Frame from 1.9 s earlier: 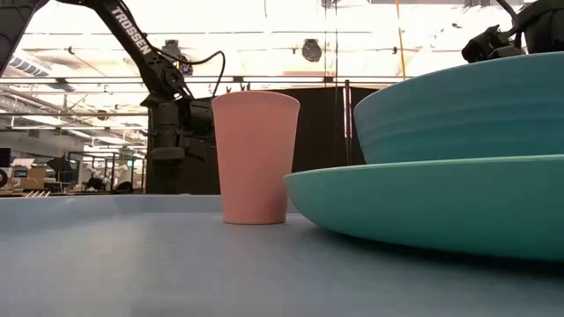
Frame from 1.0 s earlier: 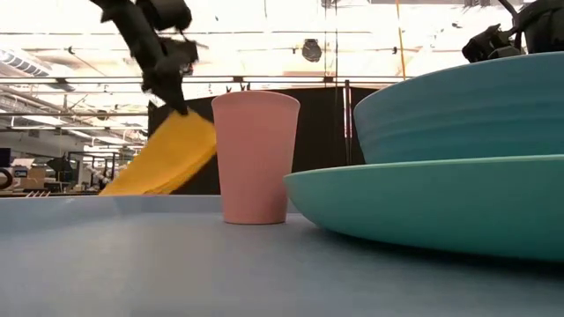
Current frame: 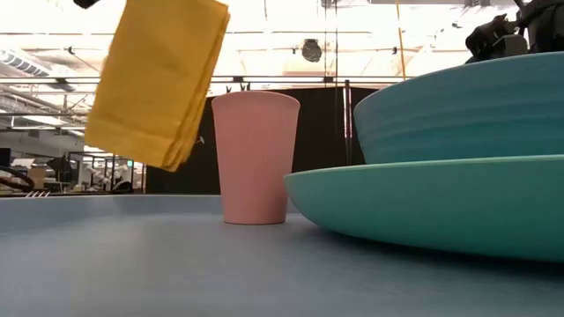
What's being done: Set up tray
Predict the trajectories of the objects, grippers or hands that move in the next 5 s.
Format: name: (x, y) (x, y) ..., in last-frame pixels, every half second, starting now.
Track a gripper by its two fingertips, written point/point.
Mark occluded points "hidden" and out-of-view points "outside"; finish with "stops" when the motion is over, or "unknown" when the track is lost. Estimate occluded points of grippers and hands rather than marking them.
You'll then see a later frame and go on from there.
yellow cloth napkin: (157, 77) (113, 26) (101, 62) (93, 176) (99, 212) (104, 214) (99, 227) (97, 232) (97, 232) (93, 238) (93, 237)
robot's left gripper: outside outside outside (74, 47)/(74, 46) (123, 133)/(123, 133) (145, 144)/(146, 143) (138, 149)/(142, 148) (159, 90)/(145, 67) (158, 171)/(156, 169) (111, 217)/(111, 217) (78, 60)/(66, 47)
robot's right gripper: (416, 93)/(416, 93) (419, 87)/(419, 87) (421, 82)/(421, 82) (421, 81)/(421, 81) (421, 84)/(421, 84) (421, 89)/(421, 89) (421, 91)/(421, 91) (421, 90)/(421, 90) (421, 85)/(421, 85) stops

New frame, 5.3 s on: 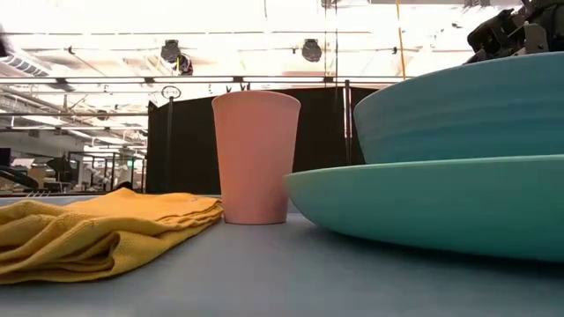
fork with orange handle: (13, 202) (13, 202) (13, 202) (13, 202) hidden hidden hidden (84, 137) (98, 175) (119, 211) (122, 211)
robot's left gripper: (7, 61)/(5, 59) outside outside outside outside outside (41, 125)/(43, 124) (142, 148)/(144, 147) (158, 185)/(160, 185) (149, 220)/(155, 218) (139, 215)/(167, 208)

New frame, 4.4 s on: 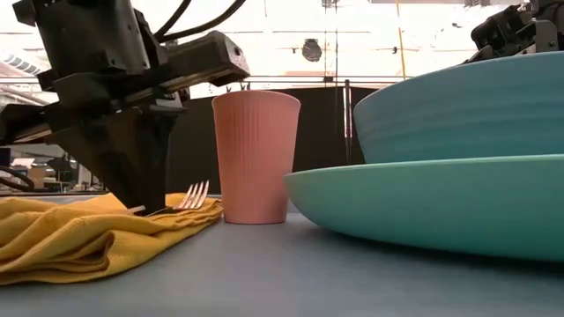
robot's left gripper: (150, 220)/(154, 219) (142, 221)/(166, 215) (17, 123)/(47, 113) outside outside outside outside outside outside outside (99, 106)/(101, 105)

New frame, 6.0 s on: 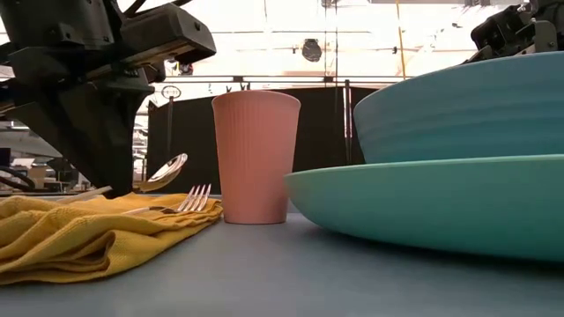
fork with orange handle: (125, 211) (125, 213) (125, 213) (125, 213) (125, 213) (125, 213) (116, 197) (115, 192) (124, 200) (132, 209) (132, 210)
spoon with orange handle: (104, 190) (119, 212) (121, 212) (122, 211) (123, 210) (123, 210) (113, 209) (107, 208) stops
robot's left gripper: (119, 197)/(122, 196) (106, 226)/(107, 226) (109, 238)/(117, 237) (111, 208)/(119, 206) (143, 196)/(149, 195) (191, 191)/(191, 191) (191, 206)/(191, 206) (199, 207)/(199, 207) (161, 186)/(163, 186) (45, 194)/(45, 194) (7, 229)/(8, 229)

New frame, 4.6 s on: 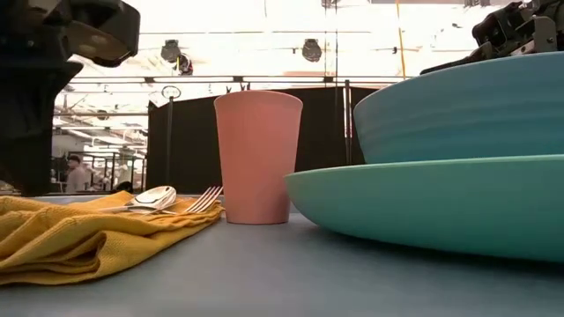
yellow cloth napkin: (87, 237) (95, 240) (99, 242) (99, 242) (99, 242) (99, 242) (112, 244) (134, 248) (152, 251) stops
pink cup: (258, 156) (258, 156) (258, 156) (258, 156) (258, 156) (258, 156) (265, 157) (277, 158) (286, 158) stops
robot's left gripper: (36, 197)/(36, 197) outside (7, 231)/(8, 231) (94, 194)/(100, 193) (145, 196)/(162, 194) (137, 210)/(150, 209) (133, 224)/(144, 225) (148, 228)/(150, 228) (167, 186)/(172, 185) (161, 184)/(161, 184) (110, 194)/(112, 189)

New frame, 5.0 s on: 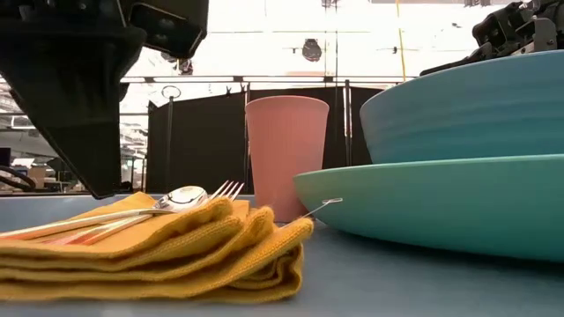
fork with orange handle: (141, 218) (143, 218) (146, 218) (148, 217) (135, 190) (123, 162) (110, 134) (101, 37) (123, 158) (88, 145) (157, 148)
spoon with orange handle: (113, 216) (113, 216) (113, 216) (113, 216) (122, 216) (132, 217) (141, 217) stops
robot's left gripper: (110, 194)/(112, 189) (109, 209)/(105, 209) (114, 215)/(111, 216) (103, 233)/(98, 237) (97, 234)/(93, 237) (98, 232)/(97, 232) (102, 149)/(102, 149) (168, 53)/(168, 52) (181, 137)/(182, 136) (117, 148)/(118, 147) (193, 142)/(193, 142)

